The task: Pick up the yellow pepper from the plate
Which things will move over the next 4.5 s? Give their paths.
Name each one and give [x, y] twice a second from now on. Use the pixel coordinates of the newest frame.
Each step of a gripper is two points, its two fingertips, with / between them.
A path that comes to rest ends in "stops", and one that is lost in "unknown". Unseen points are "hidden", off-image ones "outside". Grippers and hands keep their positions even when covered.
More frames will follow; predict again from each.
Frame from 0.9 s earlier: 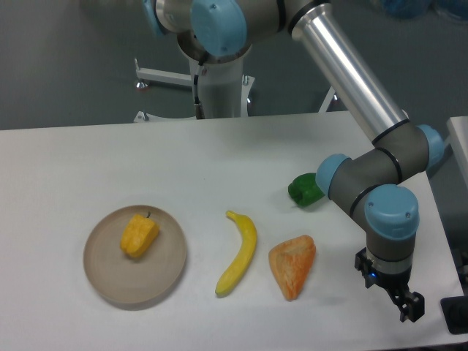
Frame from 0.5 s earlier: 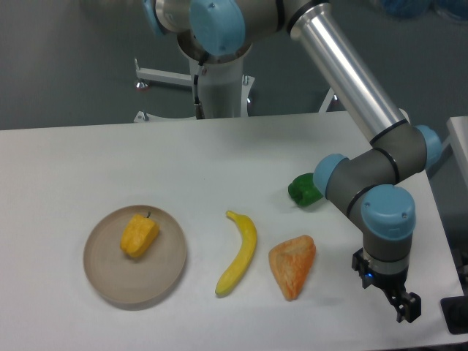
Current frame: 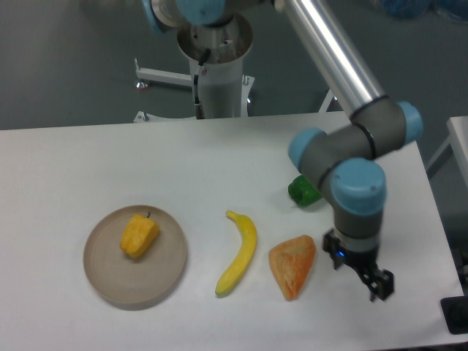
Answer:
yellow pepper: [140, 235] [140, 235] [140, 235] [140, 235] [140, 235] [140, 235] [142, 237] [146, 240] [220, 235] [266, 234]
gripper: [376, 297]/[341, 268] [280, 246]/[243, 224] [202, 227]/[165, 211] [166, 229]/[131, 215] [159, 231]/[125, 216] [156, 233]/[123, 216] [149, 232]/[131, 223] [152, 236]/[135, 227] [242, 231]/[224, 221] [290, 231]/[273, 219]

